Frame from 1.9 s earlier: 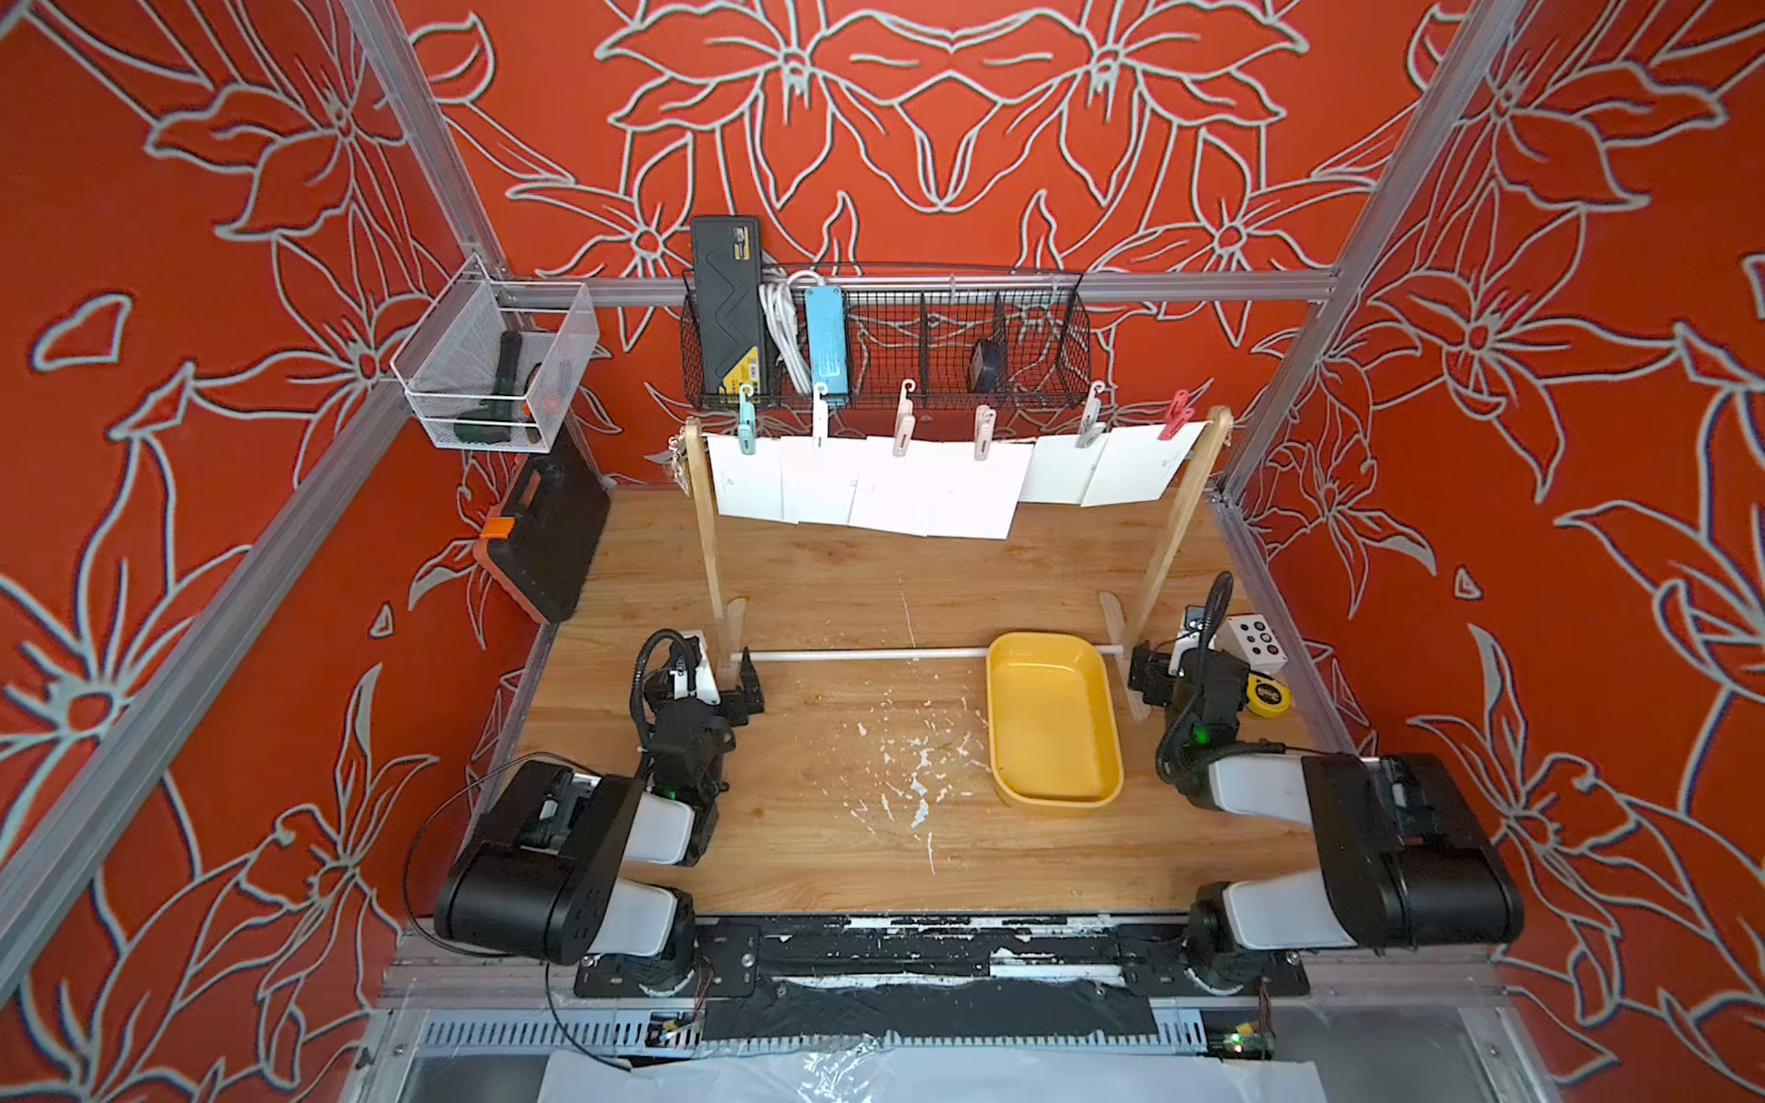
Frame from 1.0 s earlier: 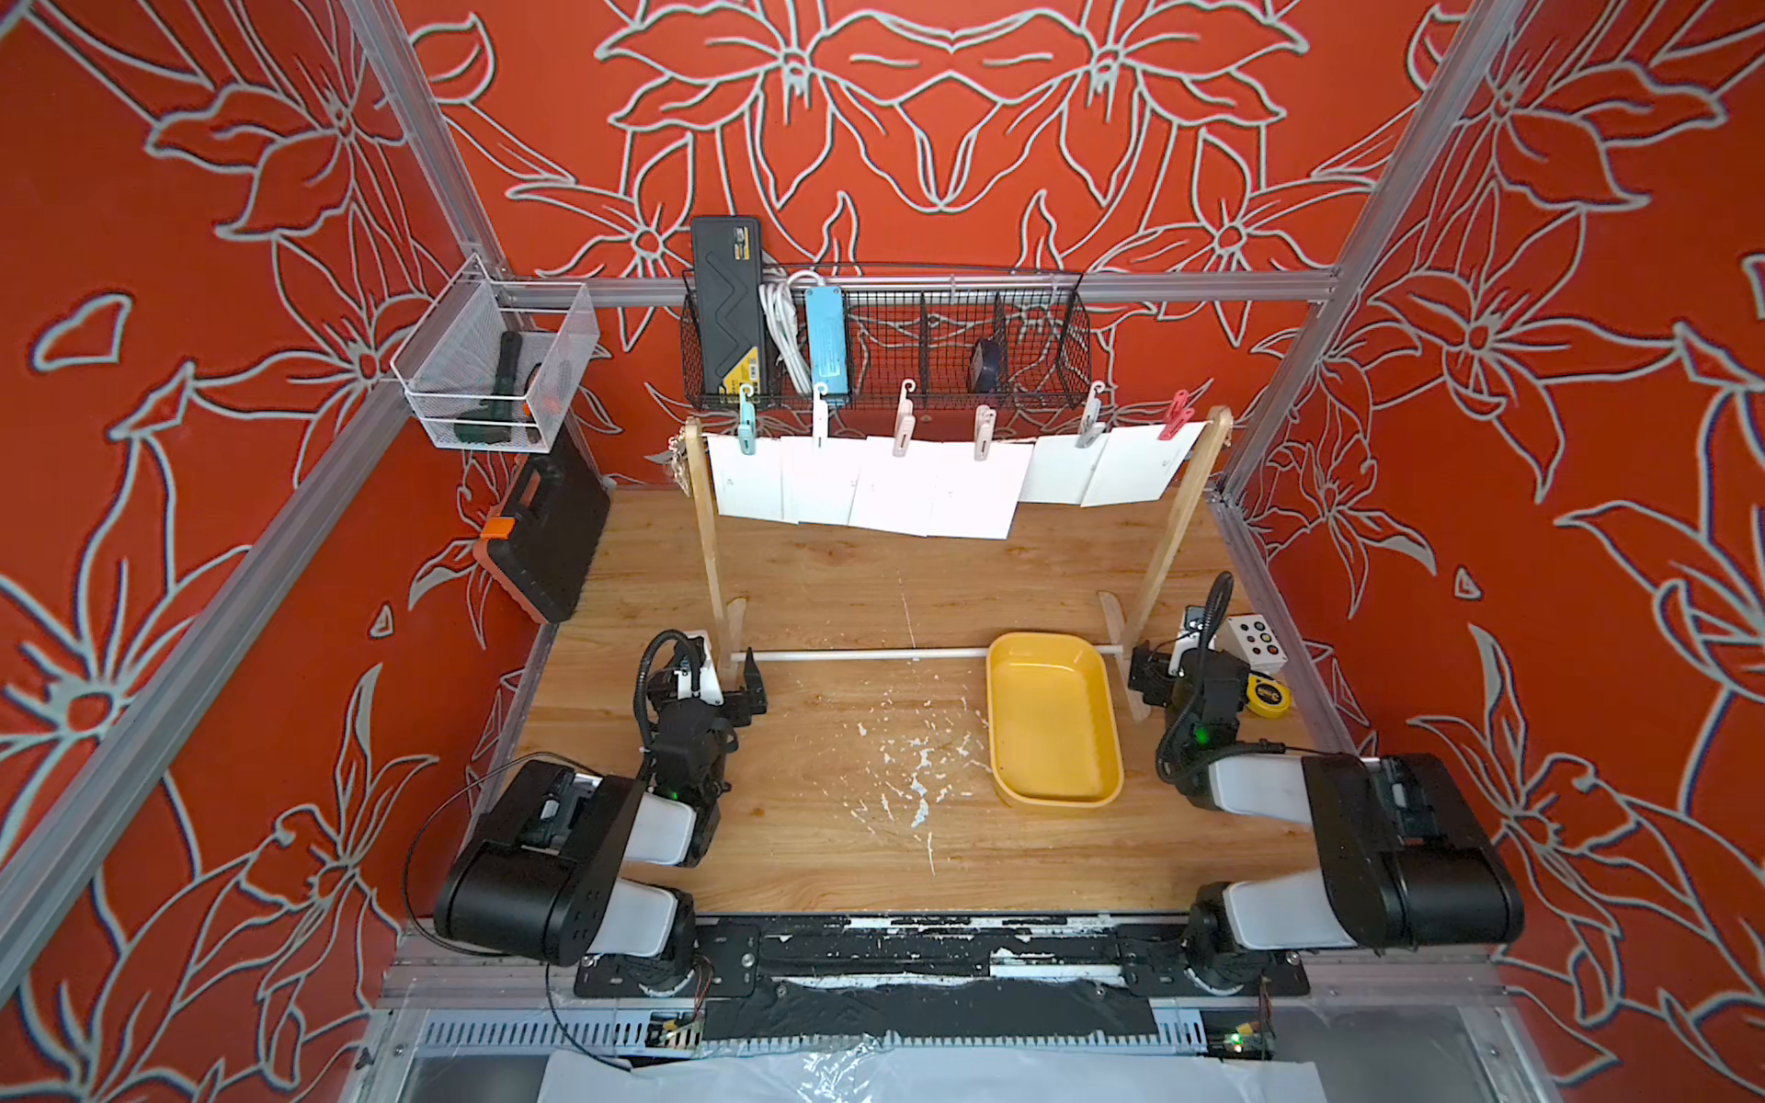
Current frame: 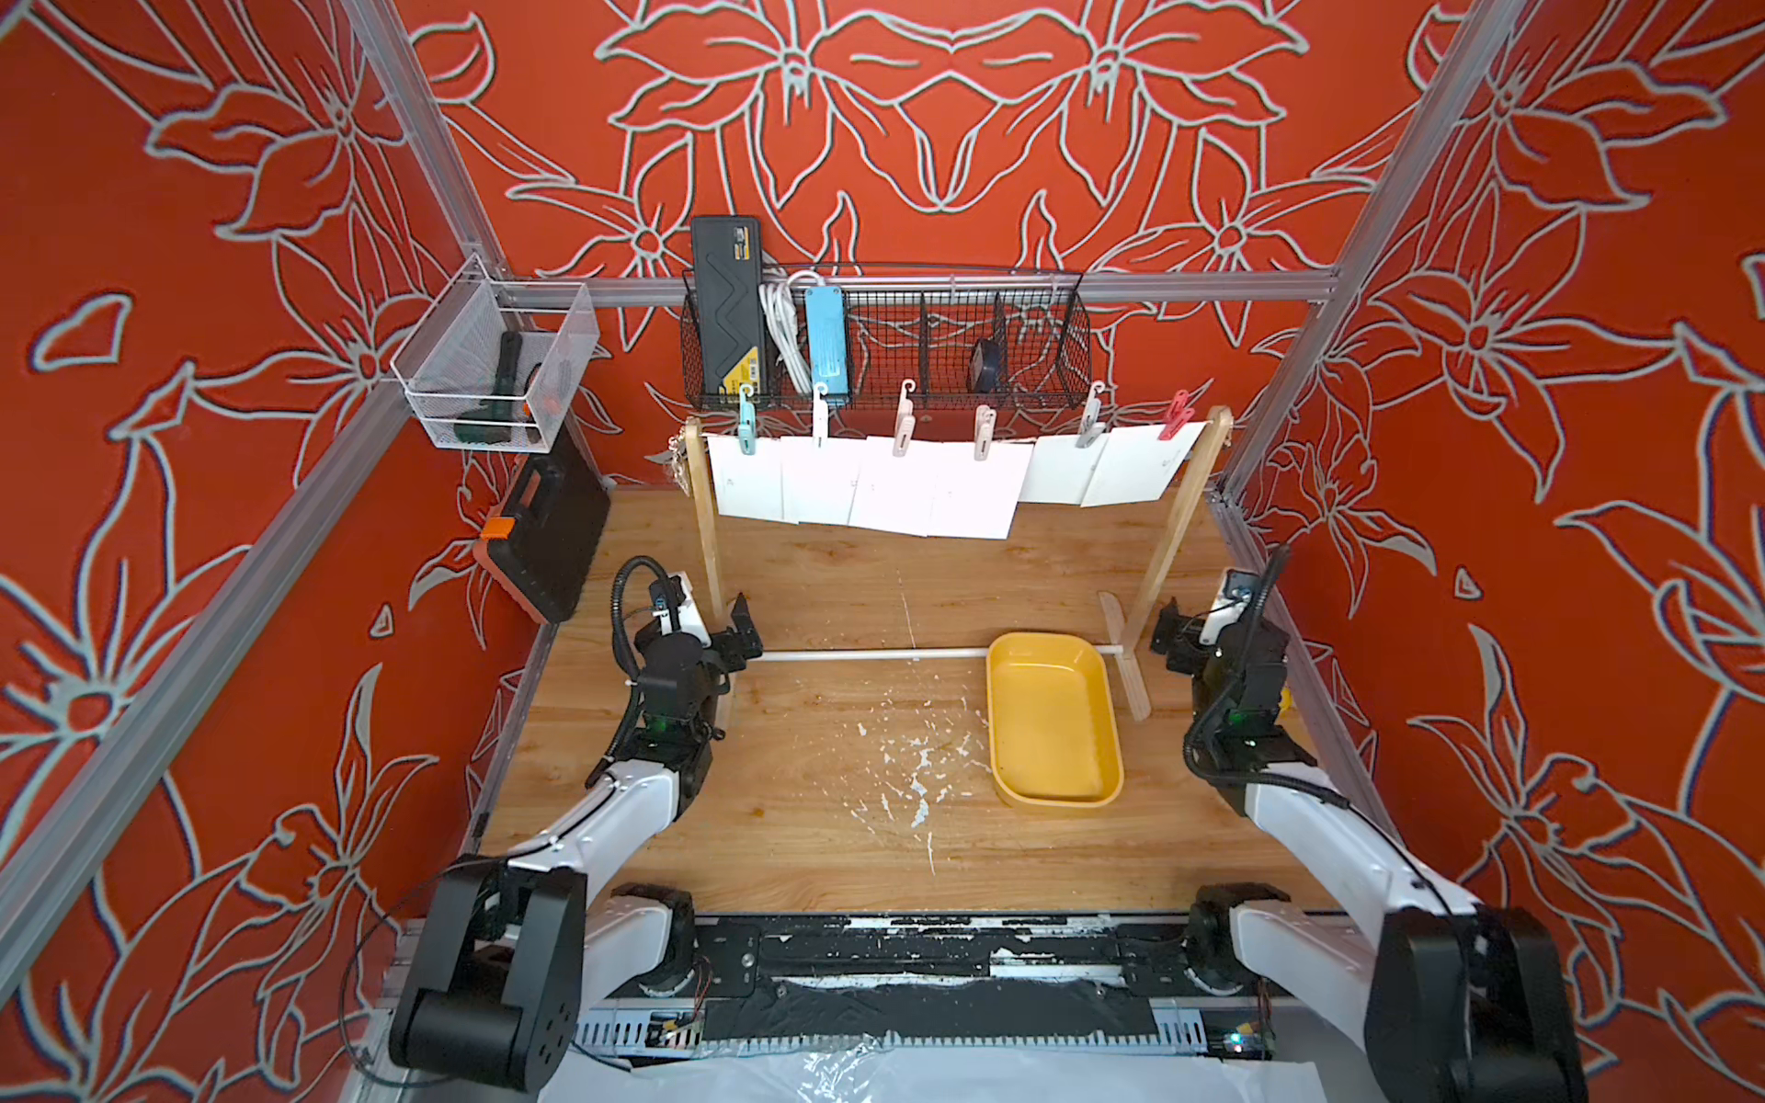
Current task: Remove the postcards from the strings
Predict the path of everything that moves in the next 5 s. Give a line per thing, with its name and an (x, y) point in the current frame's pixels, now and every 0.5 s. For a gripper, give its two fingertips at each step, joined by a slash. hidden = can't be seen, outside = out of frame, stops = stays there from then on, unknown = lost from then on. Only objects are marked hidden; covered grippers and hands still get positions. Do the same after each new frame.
robot's left gripper: (672, 610)/(741, 597) (735, 608)/(785, 590) (891, 633)/(938, 647) (948, 625)/(997, 653) (980, 633)/(1028, 669) (992, 643)/(1038, 682) (1006, 645)/(1048, 688) (1029, 646)/(1069, 697) (1042, 643)/(1083, 694) stops
robot's right gripper: (1174, 601)/(1252, 616) (1231, 562)/(1306, 598) (1222, 461)/(1306, 476) (1175, 404)/(1245, 405) (1170, 406)/(1233, 403) (1168, 388)/(1228, 377) (1199, 391)/(1251, 378) (1191, 381)/(1215, 356) (1180, 405)/(1190, 379) (1178, 407)/(1178, 383) (1178, 394)/(1176, 370)

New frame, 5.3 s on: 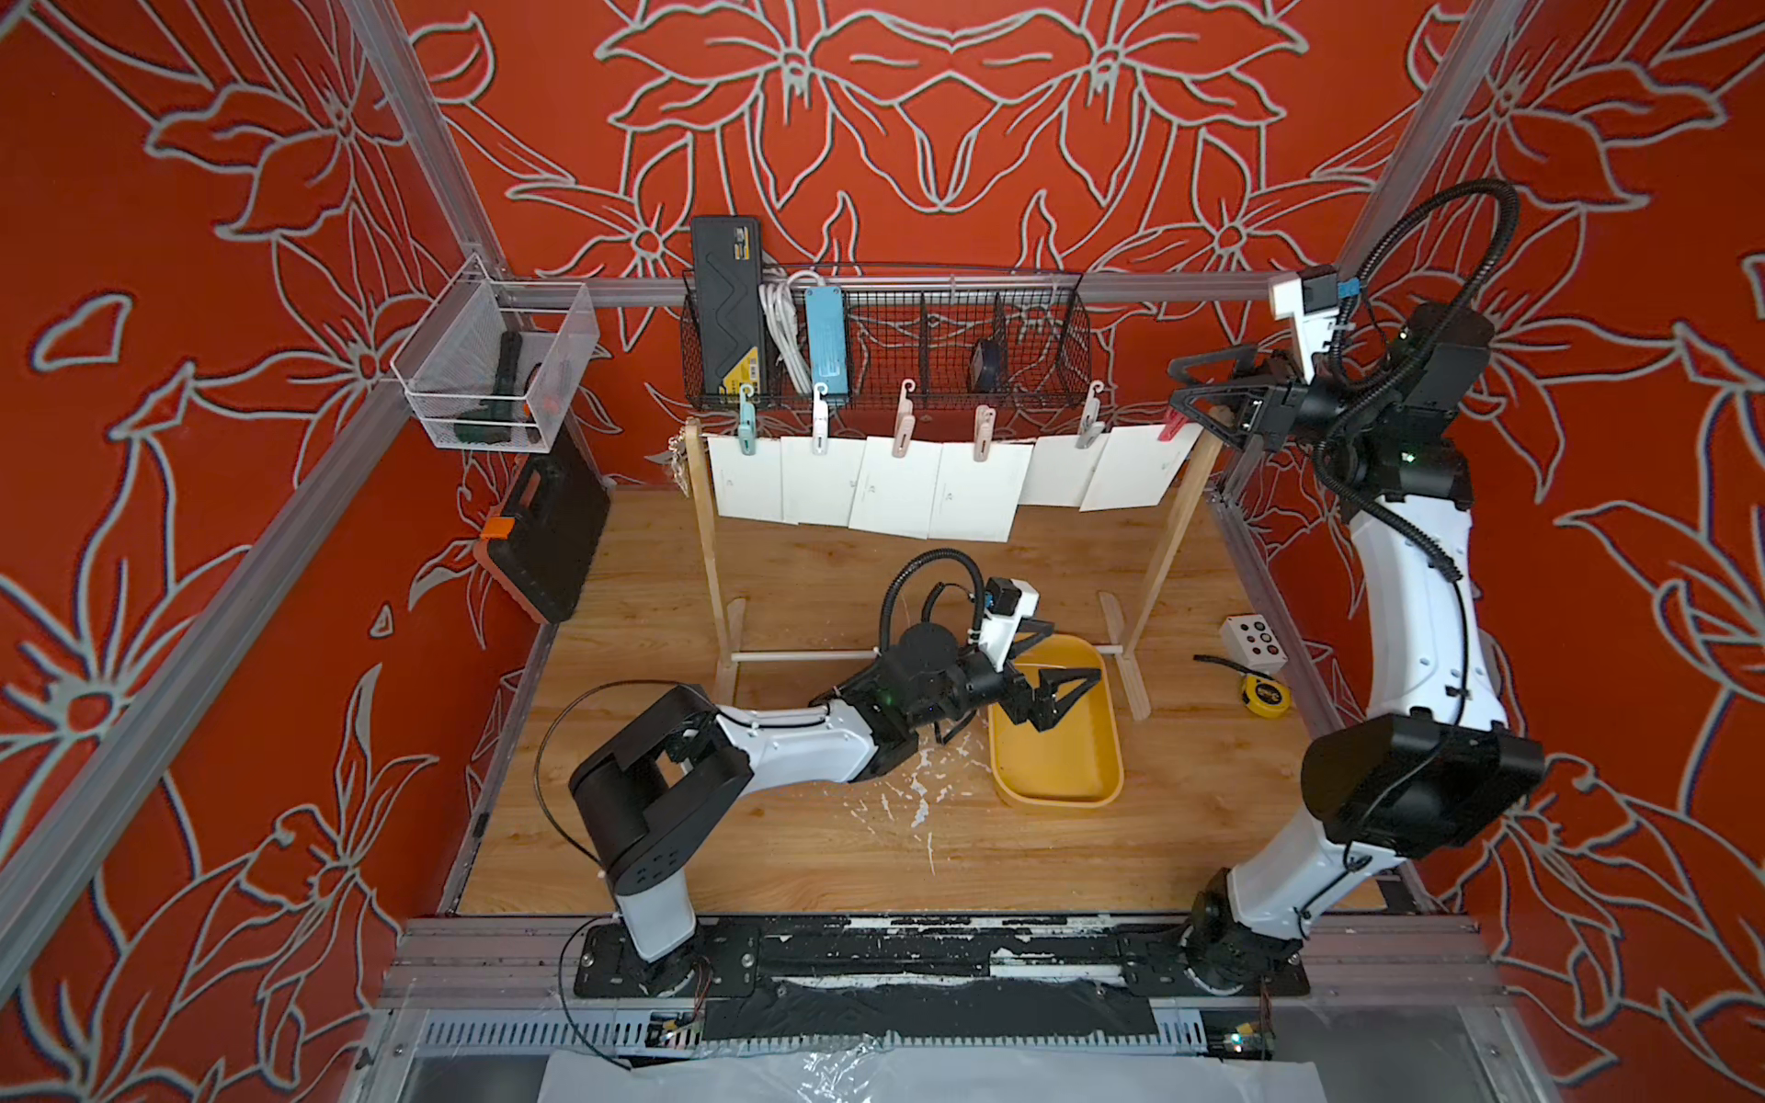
robot's left gripper: (1056, 629)/(1099, 675) (1079, 574)/(1123, 600) (1090, 530)/(1130, 549) (1101, 487)/(1136, 508) (1114, 523)/(1137, 542) (1115, 477)/(1147, 502) (1114, 497)/(1138, 515) (1117, 513)/(1145, 537) (1117, 488)/(1144, 509) (1130, 525)/(1145, 539) (1136, 526)/(1138, 528)

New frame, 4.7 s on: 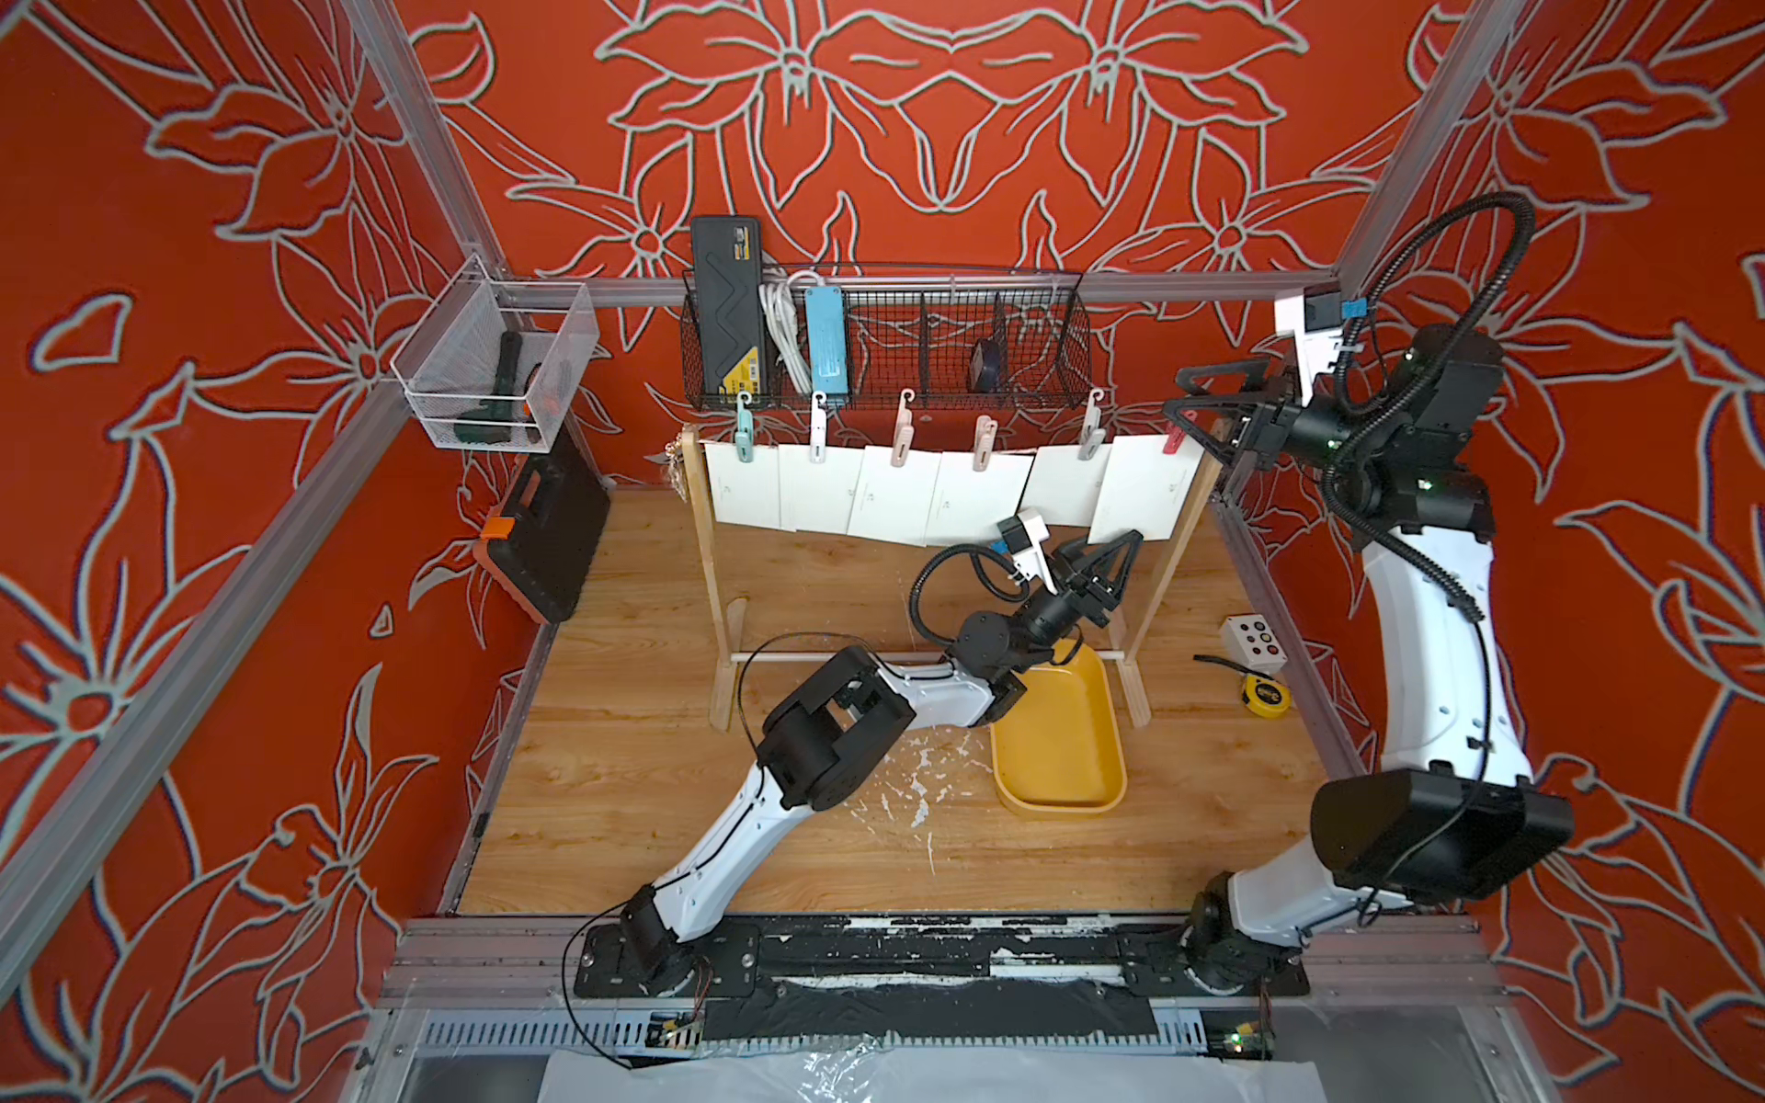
robot's left gripper: (1131, 526)/(1142, 536) (1137, 526)/(1138, 527) (1137, 526)/(1138, 527) (1127, 526)/(1128, 527) (1118, 506)/(1119, 507) stops
robot's right gripper: (1164, 405)/(1175, 378) (1168, 406)/(1179, 380) (1202, 392)/(1207, 365) (1180, 395)/(1179, 375) stops

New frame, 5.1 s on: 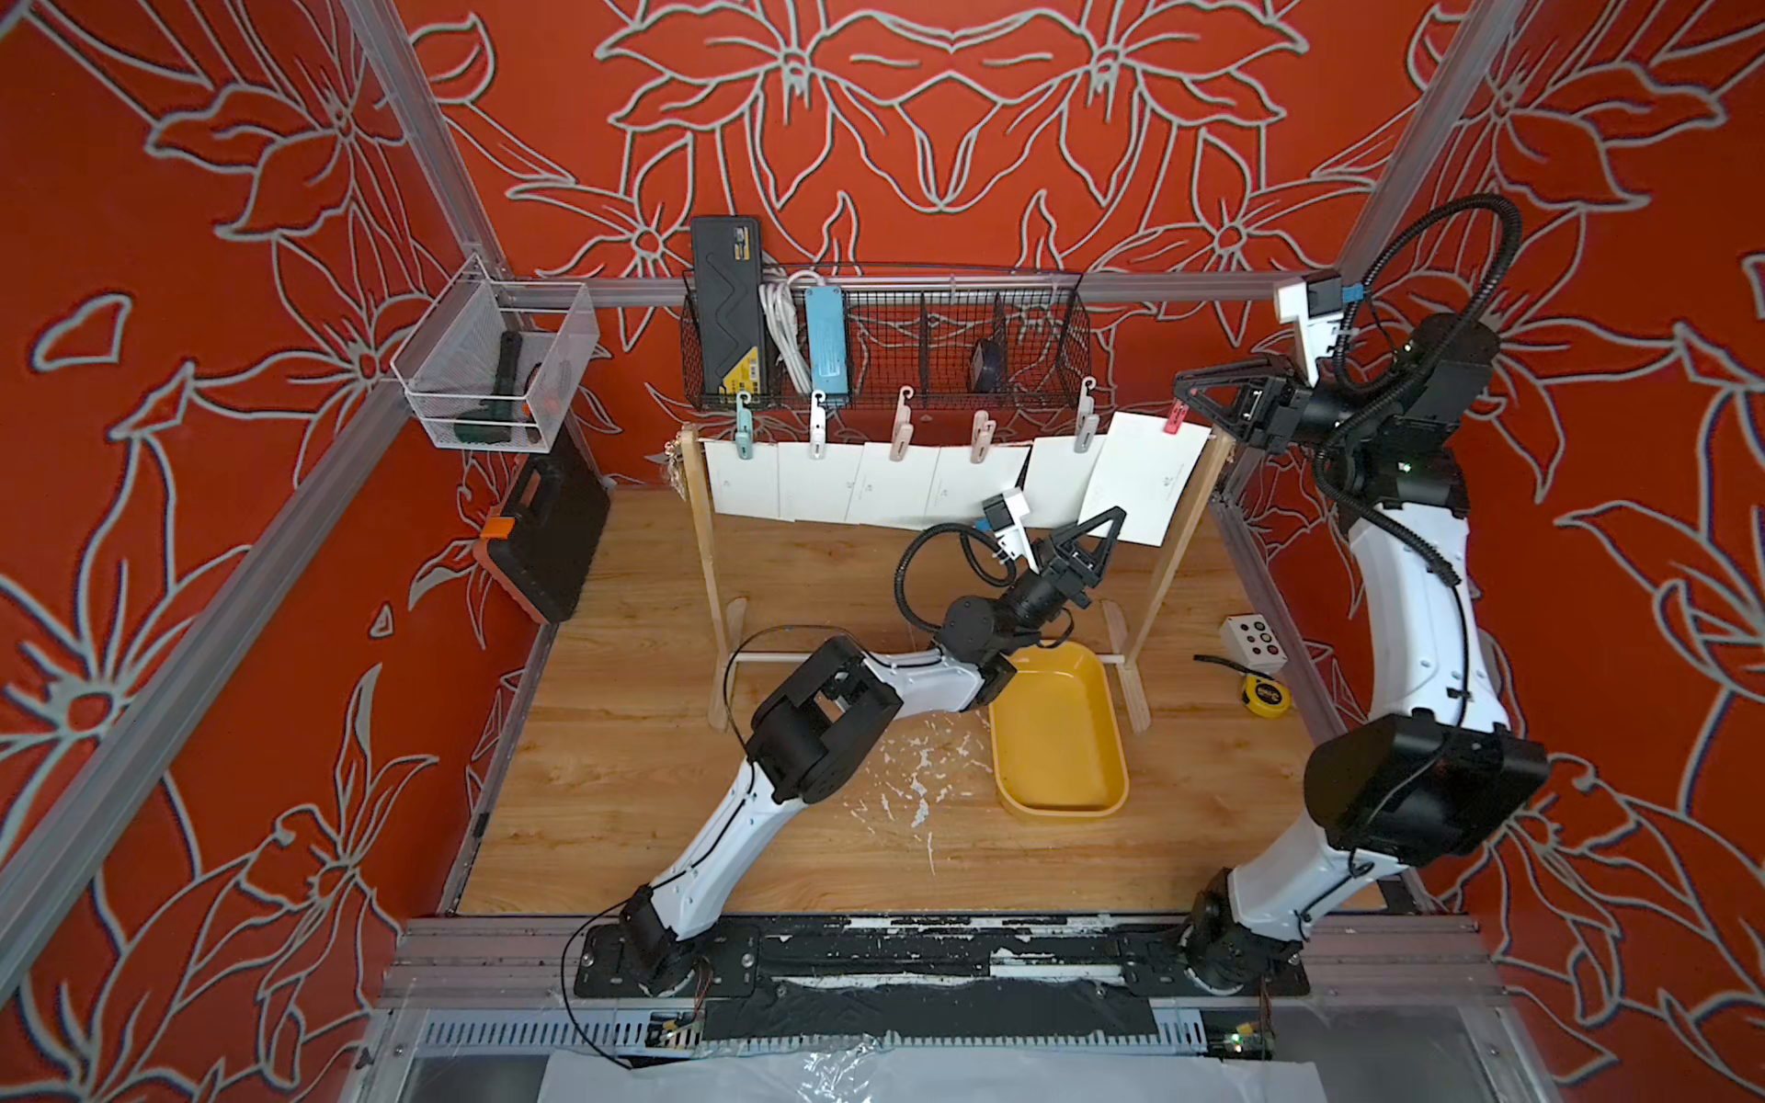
white postcard: (1142, 477) (1142, 496) (1135, 528) (1125, 560) (1107, 593) (1070, 629) (976, 665) (898, 677) (860, 699) (836, 715) (847, 729)
red clothespin: (1180, 408) (1178, 408) (1174, 404) (1172, 400) (1180, 398) (1181, 418) (1113, 529) (1074, 632) (1055, 699) (1051, 710) (1051, 716)
robot's left gripper: (1122, 510)/(1122, 511) (1125, 527)/(1125, 528) (1120, 569)/(1121, 569) (1117, 594)/(1118, 595) (1102, 628)/(1102, 628) (1060, 664)/(1061, 665) (969, 701)/(970, 702) (885, 709)/(886, 709) (851, 725)/(853, 724) (826, 732)/(829, 730) (801, 744)/(831, 726)
robot's right gripper: (1174, 387)/(1173, 382) (1173, 385)/(1172, 380) (1168, 379)/(1168, 373) (1169, 371)/(1169, 365) (1182, 362)/(1184, 355) (1179, 388)/(1181, 381) (1111, 502)/(1115, 495) (1062, 608)/(1069, 604) (1041, 678)/(1050, 676) (1038, 691)/(1048, 690) (1038, 695)/(1050, 694)

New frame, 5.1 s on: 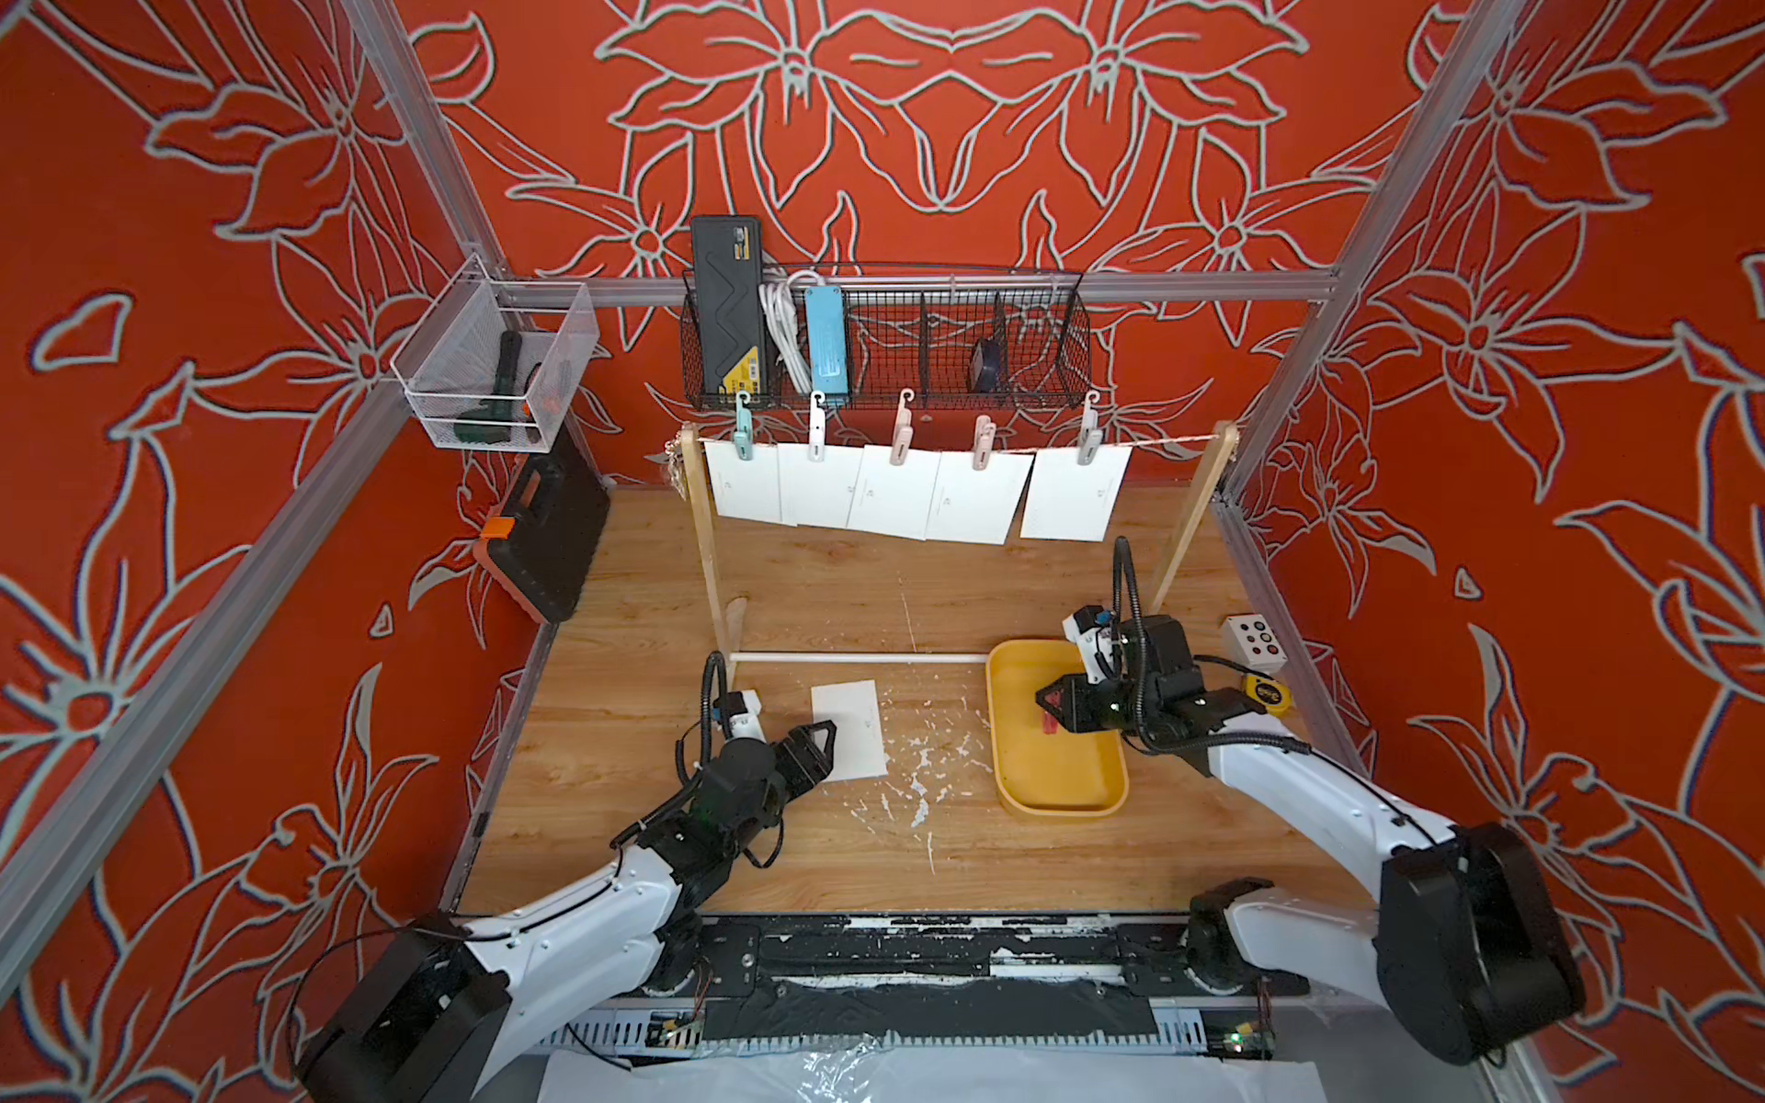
red clothespin: (1051, 717) (1015, 711) stops
robot's left gripper: (799, 745)/(831, 725) (811, 733)/(843, 720) (852, 711)/(884, 707) (941, 684)/(970, 692) (1007, 659)/(1031, 673) (1051, 618)/(1076, 633) (1064, 571)/(1088, 585) (1080, 529)/(1101, 541) (1087, 522)/(1103, 532) stops
robot's right gripper: (1037, 698)/(1050, 697) (1029, 708)/(1054, 706) (1042, 673)/(1079, 664) (1084, 606)/(1135, 578) (1111, 484)/(1166, 449) (1122, 419)/(1150, 386) (1112, 417)/(1127, 383) stops

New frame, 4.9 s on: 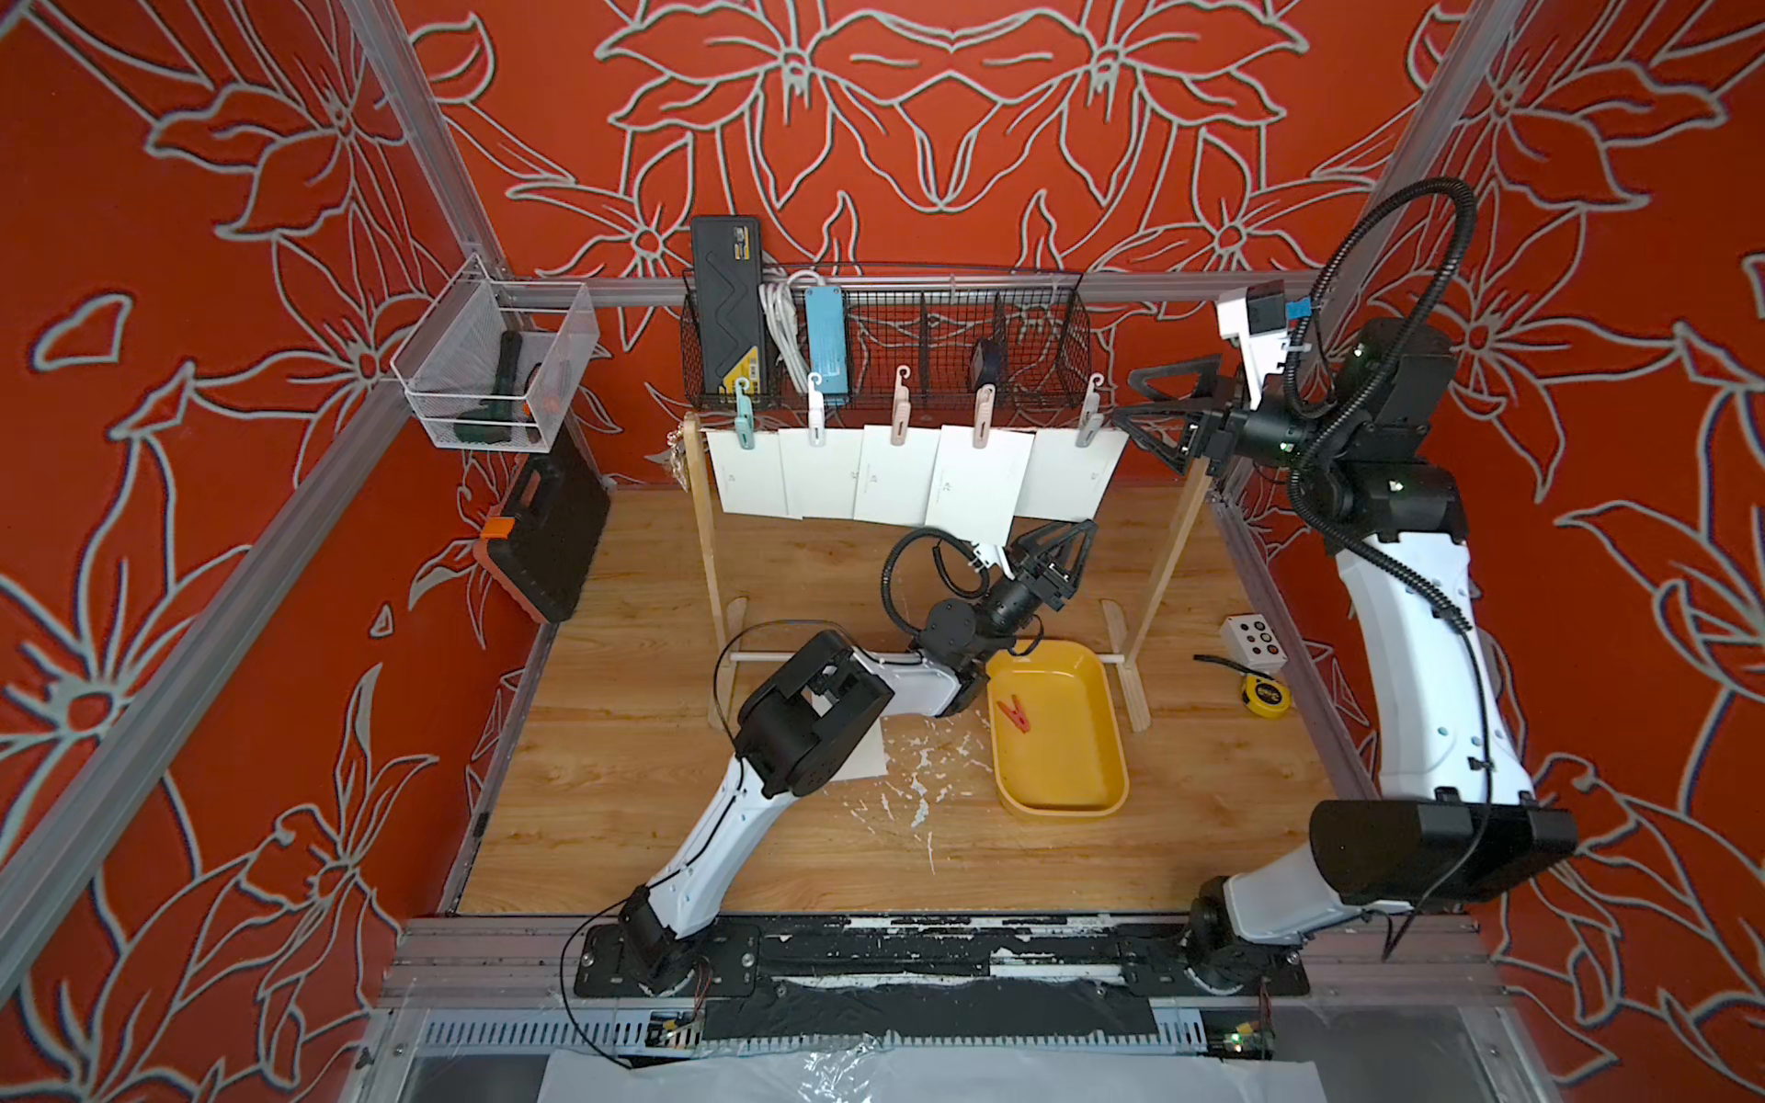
robot's left gripper: (1082, 516)/(1095, 524) (1084, 503)/(1101, 516) (1098, 504)/(1103, 509) (1100, 510)/(1101, 510) (1100, 509)/(1100, 509) (1101, 510)/(1102, 510) (1101, 510)/(1102, 510) (1101, 510)/(1102, 511) (1102, 511)/(1103, 512) (1105, 514)/(1105, 514) (1111, 540)/(1111, 541)
robot's right gripper: (1116, 412)/(1130, 379) (1116, 412)/(1130, 379) (1116, 411)/(1131, 379) (1115, 413)/(1131, 380) (1098, 409)/(1108, 371) (1081, 424)/(1088, 392) (1073, 425)/(1078, 397) (1069, 417)/(1072, 402) (1067, 411)/(1069, 399) (1069, 403)/(1073, 392) (1072, 392)/(1076, 382)

